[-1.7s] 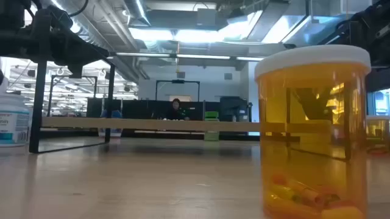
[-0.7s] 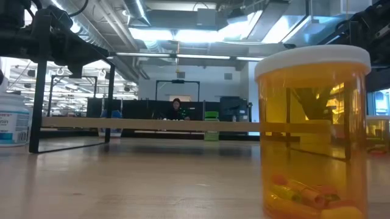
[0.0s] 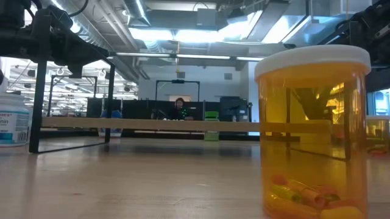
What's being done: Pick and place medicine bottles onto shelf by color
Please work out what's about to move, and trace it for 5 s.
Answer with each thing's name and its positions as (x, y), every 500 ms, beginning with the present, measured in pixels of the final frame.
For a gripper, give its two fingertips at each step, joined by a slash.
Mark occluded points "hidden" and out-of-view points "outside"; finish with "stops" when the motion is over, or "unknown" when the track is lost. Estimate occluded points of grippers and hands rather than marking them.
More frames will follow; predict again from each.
robot's left gripper: (107, 54)/(107, 53) (107, 54)/(107, 53) (107, 54)/(107, 53) (107, 54)/(107, 53) (101, 27)/(101, 26) (109, 21)/(109, 20) (113, 26)/(114, 25) stops
robot's right gripper: (312, 51)/(311, 51) (317, 19)/(317, 19) (309, 4)/(309, 4) (324, 16)/(324, 16) (325, 2)/(324, 3) (321, 1)/(319, 9) outside/(313, 8) outside/(334, 7) (361, 18)/(343, 34) (358, 31)/(342, 46) (354, 29)/(340, 44)

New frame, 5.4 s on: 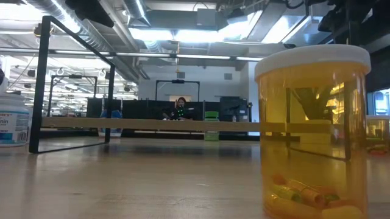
amber pill bottle with white cap: (377, 134) (377, 134) (377, 134) (377, 134) (377, 134) (377, 134) (377, 134) (377, 133) (378, 131) (355, 94) (333, 56)
robot's right gripper: (351, 31)/(339, 45) (356, 24)/(343, 47) (370, 61)/(359, 75) (373, 83)/(357, 94) (375, 105)/(360, 113) (377, 115)/(363, 121) (377, 124)/(365, 128) (373, 125)/(365, 127) (374, 121)/(368, 125) (371, 77)/(367, 84) (349, 20)/(349, 32)

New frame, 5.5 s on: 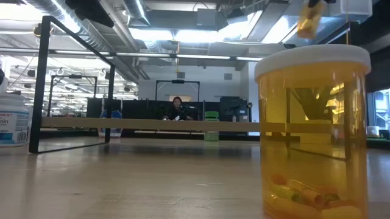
amber pill bottle with white cap: (311, 18) (285, 37) (259, 56) (241, 76) (252, 95) (256, 103) (255, 103) (255, 102) (256, 99) (257, 101) (259, 104)
robot's left gripper: (114, 25)/(114, 25) (114, 25)/(114, 25) (115, 21)/(115, 20) (110, 8)/(109, 6) (110, 8)/(109, 6) outside stops
robot's right gripper: (306, 5)/(305, 16) (262, 16)/(263, 25) (245, 47)/(244, 54) (243, 71)/(241, 78) (251, 89)/(248, 94) (255, 95)/(252, 99) (255, 93)/(252, 99) (255, 93)/(252, 98) (257, 92)/(253, 97) (259, 92)/(255, 97) (262, 97)/(257, 102)

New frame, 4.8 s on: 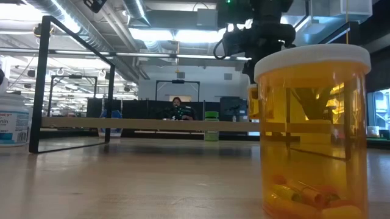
robot's right gripper: (259, 92)/(254, 97) (262, 99)/(258, 104) (260, 99)/(256, 104) (260, 100)/(256, 106) (260, 99)/(256, 106) (264, 94)/(257, 105) (265, 97)/(259, 105) (260, 83)/(255, 91) (252, 61)/(246, 72) (255, 37)/(245, 53) (275, 25)/(257, 41)

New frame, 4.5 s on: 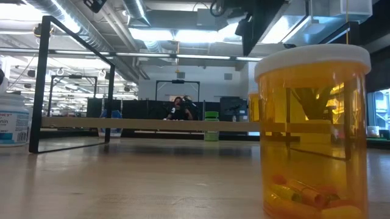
robot's right gripper: (255, 37)/(245, 53) (275, 25)/(257, 41) outside/(272, 10) outside outside outside outside outside outside outside outside

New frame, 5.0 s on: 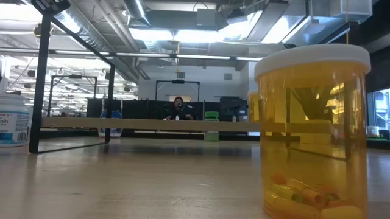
robot's right gripper: outside outside outside/(262, 23) outside/(263, 22) outside/(264, 22) outside/(264, 22) outside/(243, 16) outside/(250, 32) outside/(284, 43) (257, 15)/(294, 88) (294, 12)/(317, 99)

